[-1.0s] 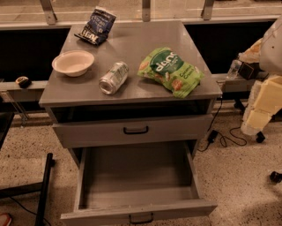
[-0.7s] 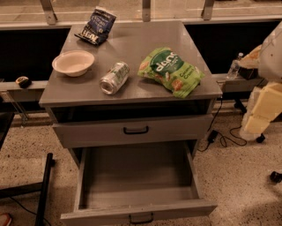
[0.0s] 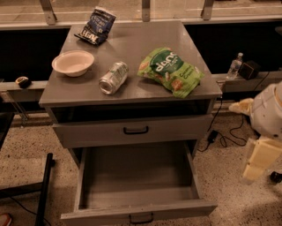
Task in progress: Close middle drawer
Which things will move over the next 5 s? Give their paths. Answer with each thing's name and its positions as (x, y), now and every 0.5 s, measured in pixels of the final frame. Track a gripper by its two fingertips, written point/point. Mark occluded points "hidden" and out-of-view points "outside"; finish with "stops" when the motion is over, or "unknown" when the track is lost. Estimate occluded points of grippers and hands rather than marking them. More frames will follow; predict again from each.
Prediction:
robot gripper: (229, 108)/(247, 181) (221, 115)/(241, 187) (204, 130)/(224, 200) (183, 155)/(206, 220) (173, 164)/(200, 224) (178, 189)/(196, 224) (181, 210)/(193, 224) (182, 221)/(185, 224) (176, 223)/(178, 224) (172, 222)/(174, 224) (169, 220)/(171, 224)

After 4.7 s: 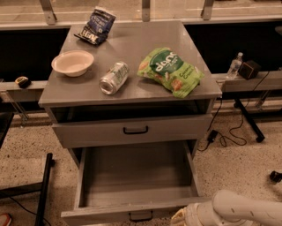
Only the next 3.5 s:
grey drawer with black handle: (138, 180) (138, 178) (137, 175) (137, 174) (137, 168) (136, 160) (136, 152) (135, 148)
robot gripper: (171, 222)/(172, 224) (168, 219)/(170, 223) (165, 213)/(166, 216) (165, 210)/(166, 214) (162, 201)/(163, 205) (159, 190)/(160, 194) (159, 177)/(159, 181) (161, 169)/(161, 173)

